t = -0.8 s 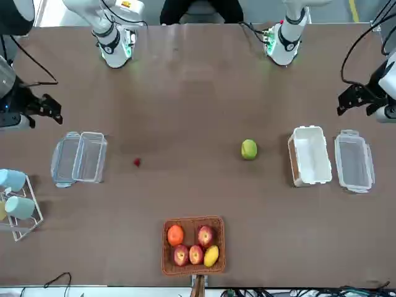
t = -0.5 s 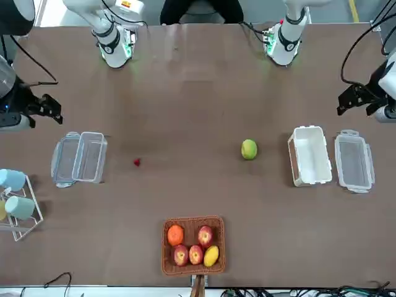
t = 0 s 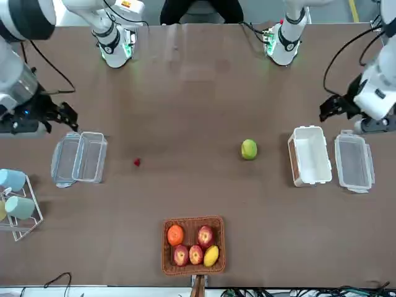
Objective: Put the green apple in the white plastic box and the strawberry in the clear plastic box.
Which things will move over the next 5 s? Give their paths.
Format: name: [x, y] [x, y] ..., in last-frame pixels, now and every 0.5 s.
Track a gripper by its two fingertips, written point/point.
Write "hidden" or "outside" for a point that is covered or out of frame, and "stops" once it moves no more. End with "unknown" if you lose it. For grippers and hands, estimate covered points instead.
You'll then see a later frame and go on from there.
green apple: [249, 149] [249, 149] [249, 149] [249, 149] [249, 149] [249, 149] [249, 149] [272, 148] [297, 146] [309, 148] [307, 160]
left gripper: [77, 131]/[75, 124] [111, 154]/[112, 147] [133, 163]/[134, 155] [140, 163]/[142, 155] [141, 165]/[143, 157] [140, 165]/[143, 158] [139, 165]/[141, 160] [138, 163]/[140, 158] [110, 157]/[111, 152] [89, 154]/[90, 149] [87, 157]/[87, 152]
right gripper: [321, 121]/[322, 114] [294, 140]/[294, 134] [271, 152]/[270, 145] [254, 157]/[254, 148] [247, 161]/[249, 147] [247, 162]/[249, 146] [246, 161]/[249, 144] [271, 163]/[273, 144] [297, 160]/[300, 139] [311, 160]/[315, 140] [317, 163]/[321, 147]

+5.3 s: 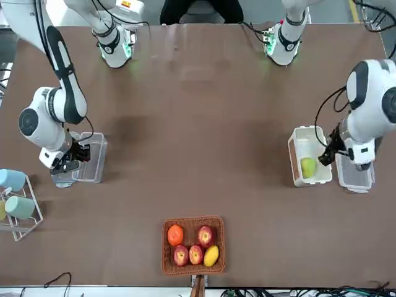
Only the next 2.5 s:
green apple: [308, 167] [306, 165] [305, 163] [306, 164] [306, 160] [306, 159]
left gripper: [88, 158]/[88, 153] [90, 157]/[90, 152] [93, 158]/[93, 152] [95, 161]/[94, 153] [74, 141]/[72, 133] [58, 127]/[57, 119]
right gripper: [324, 165]/[328, 150] [329, 142]/[332, 131] [335, 119]/[336, 111] [339, 104]/[340, 96] [336, 102]/[337, 94] [335, 102]/[337, 94]

